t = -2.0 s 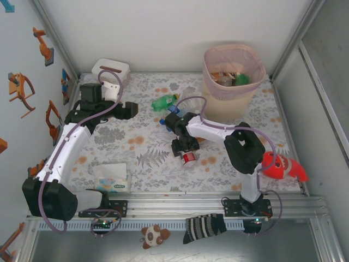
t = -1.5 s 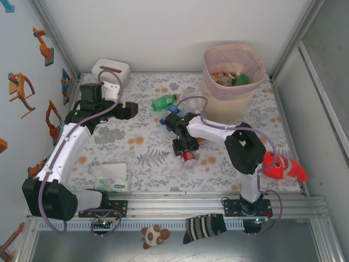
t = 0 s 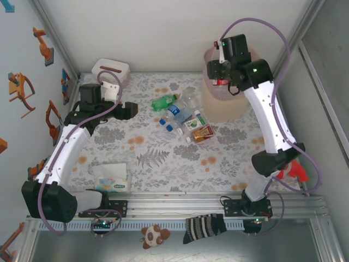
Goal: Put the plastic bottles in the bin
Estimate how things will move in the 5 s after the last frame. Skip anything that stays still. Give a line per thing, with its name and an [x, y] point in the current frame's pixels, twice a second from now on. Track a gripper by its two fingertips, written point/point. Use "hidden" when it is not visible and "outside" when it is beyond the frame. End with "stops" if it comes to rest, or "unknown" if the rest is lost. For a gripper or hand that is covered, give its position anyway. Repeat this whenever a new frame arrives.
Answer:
clear bottle with red label: [219, 67] [228, 70] [231, 76] [231, 79] [230, 82] [230, 83] [230, 85] [230, 86] [230, 87] [230, 88] hidden
robot's right gripper: [212, 69]/[225, 67] [225, 60]/[237, 63] [235, 67]/[242, 77] [232, 69]/[239, 81] [230, 71]/[237, 85] [236, 62]/[243, 72] [221, 61]/[229, 67] [224, 73]/[231, 79] [223, 72]/[231, 78] [225, 67]/[231, 69] [217, 80]/[217, 80]

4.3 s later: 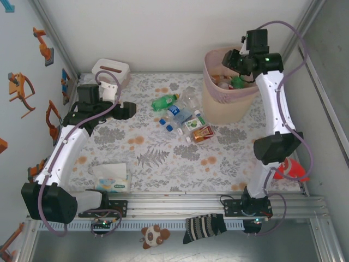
robot's right gripper: [225, 61]/[233, 65] [222, 79]/[222, 79] [218, 85]/[218, 85] [233, 89]/[233, 89] [234, 91]/[234, 91] [234, 79]/[234, 79] [247, 83]/[247, 83] [242, 89]/[242, 89] [237, 92]/[237, 92] [240, 74]/[240, 74] [209, 92]/[216, 92]

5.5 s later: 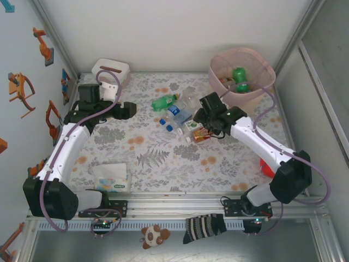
bottle with gold and red label: [201, 134] [201, 135] [201, 136] [203, 136] [210, 122] [215, 91] [225, 85] [234, 80] [236, 84] [239, 87] [239, 88]
robot's right gripper: [199, 118]/[211, 126] [198, 129]/[206, 141] [197, 131]/[203, 142] [199, 132]/[204, 141] [203, 116]/[211, 121] [211, 89]/[223, 88] [227, 67]/[238, 66] [230, 82]/[240, 81] [225, 88]/[240, 87] [229, 80]/[244, 79] [231, 80]/[237, 80]

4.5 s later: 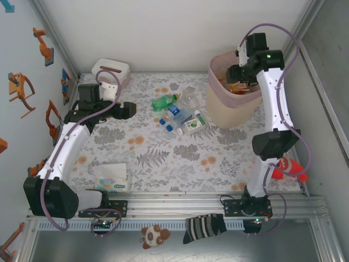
clear unlabelled bottle: [192, 102] [192, 102] [192, 102] [192, 102] [192, 102] [192, 102] [192, 102] [192, 101] [191, 101] [191, 100] [190, 94]
robot's right gripper: [230, 79]/[243, 78] [230, 82]/[236, 82] [231, 84]/[236, 84] [225, 75]/[230, 75] [200, 81]/[205, 80] [184, 90]/[190, 88] [180, 91]/[189, 87] [184, 93]/[193, 89] [184, 95]/[194, 90] [186, 97]/[194, 93] [183, 85]/[192, 81]

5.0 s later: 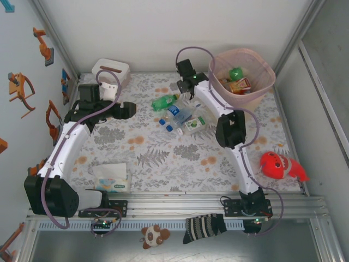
clear unlabelled bottle: [190, 94] [213, 82] [235, 70] [244, 70] [240, 77] [244, 82] [249, 86] [250, 87] [251, 88] [252, 90] hidden
robot's right gripper: [183, 86]/[193, 82] [184, 58]/[195, 53] [223, 38]/[237, 35] [241, 54]/[254, 53] [239, 66]/[250, 61] [236, 68]/[250, 62] [245, 55]/[255, 52] [246, 69]/[250, 68] [248, 74]/[252, 73] [242, 77]/[247, 76] [221, 83]/[227, 81]

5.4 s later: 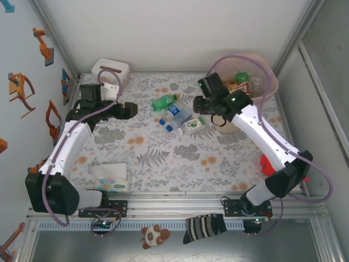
bottle with white and green label: [193, 126] [193, 126] [193, 126] [193, 126] [193, 126] [194, 125] [196, 111] [200, 90] [215, 73] [237, 69] [240, 69]
robot's right gripper: [198, 105]/[206, 105] [181, 118]/[196, 124] [186, 120]/[199, 127] [189, 120]/[202, 128] [187, 122]/[200, 130] [190, 124]/[200, 130] [188, 114]/[199, 120] [186, 89]/[198, 94] [213, 65]/[226, 71] [246, 59]/[253, 72] [245, 63]/[247, 76]

